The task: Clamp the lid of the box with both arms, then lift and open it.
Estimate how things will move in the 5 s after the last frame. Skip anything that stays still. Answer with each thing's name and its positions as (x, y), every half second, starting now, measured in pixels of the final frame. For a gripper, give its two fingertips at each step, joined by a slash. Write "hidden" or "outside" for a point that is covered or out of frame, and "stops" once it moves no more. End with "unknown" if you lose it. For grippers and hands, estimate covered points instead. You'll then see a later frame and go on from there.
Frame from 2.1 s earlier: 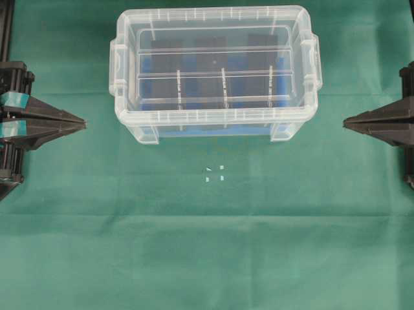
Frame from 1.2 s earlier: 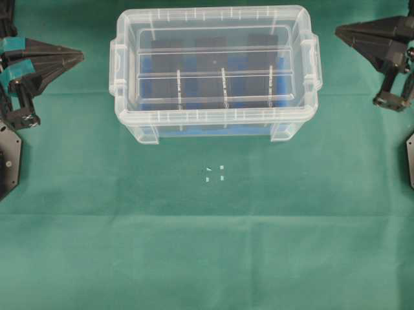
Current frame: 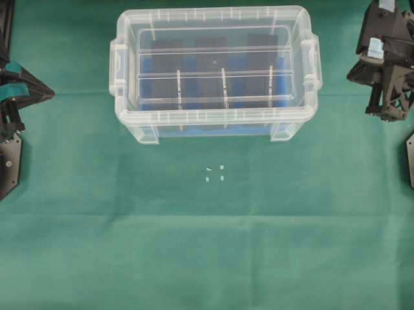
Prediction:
robot's left gripper: (52, 84)/(53, 84) (64, 89)/(64, 89) (80, 89)/(80, 90) (83, 90)/(83, 91) (83, 90)/(83, 91) (107, 79)/(107, 79) (118, 74)/(118, 74) (119, 74)/(119, 75) (118, 75)/(118, 75) (117, 75)/(117, 76) (117, 70)/(117, 71)
robot's right gripper: (355, 70)/(356, 68) (353, 71)/(354, 69) (347, 73)/(348, 71) (349, 67)/(350, 65) (349, 67)/(350, 65) (330, 63)/(330, 62) (317, 61)/(317, 59) (316, 61)/(316, 60) (314, 59)/(314, 57) (314, 57)/(314, 55) (318, 53)/(318, 51)

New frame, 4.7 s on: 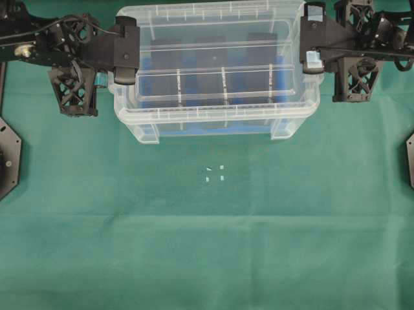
clear plastic lid: (215, 59) (216, 56) (213, 54) (210, 54) (209, 67) (209, 99) (209, 141) (206, 175) (204, 195) (203, 209) (204, 217)
robot's left gripper: (117, 73)/(117, 74) (116, 70)/(116, 71) (111, 69)/(111, 70) (106, 69)/(106, 70) (102, 79)/(102, 80) (106, 111)/(106, 111) (104, 151)/(104, 151) (99, 183)/(99, 184) (96, 198)/(96, 198) (97, 211)/(97, 212) (106, 219)/(105, 220)
robot's right gripper: (315, 55)/(316, 53) (320, 49)/(320, 47) (317, 48)/(317, 46) (316, 42)/(317, 40) (314, 56)/(314, 54) (315, 88)/(316, 86) (318, 130)/(318, 128) (316, 170)/(316, 168) (312, 179)/(312, 177) (313, 197)/(313, 194) (309, 204)/(309, 202)

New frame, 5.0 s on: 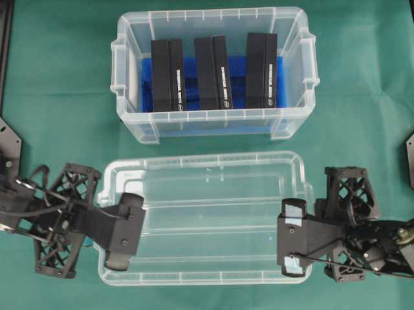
clear plastic lid: (204, 218) (206, 220) (191, 232) (188, 236) stops
robot's left gripper: (108, 220)/(108, 221) (128, 221)/(128, 222) (134, 215)/(134, 215) (128, 211)/(128, 212) (118, 211)/(118, 212) (110, 207)/(110, 208) (115, 189)/(115, 190) (136, 129)/(136, 130) (112, 27)/(112, 28) outside outside
robot's right gripper: (307, 205)/(307, 203) (298, 202)/(299, 200) (293, 203)/(294, 201) (296, 199)/(296, 198) (305, 186)/(306, 184) (316, 174)/(317, 172) (303, 163)/(303, 160) (291, 87)/(292, 85) outside outside outside

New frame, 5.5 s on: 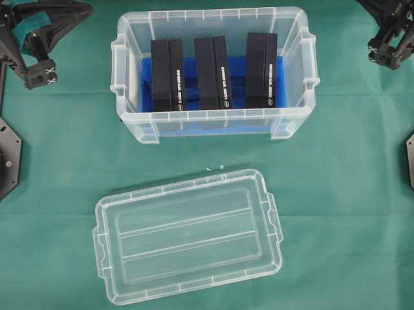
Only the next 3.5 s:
robot's left gripper: outside (86, 3)/(86, 3) (98, 38)/(98, 39) (100, 47)/(100, 48) stops
robot's right gripper: outside outside (338, 5)/(339, 3) (335, 15)/(336, 13) (334, 17)/(335, 15) (333, 19)/(334, 17) (333, 22)/(333, 19) (331, 25)/(332, 23)

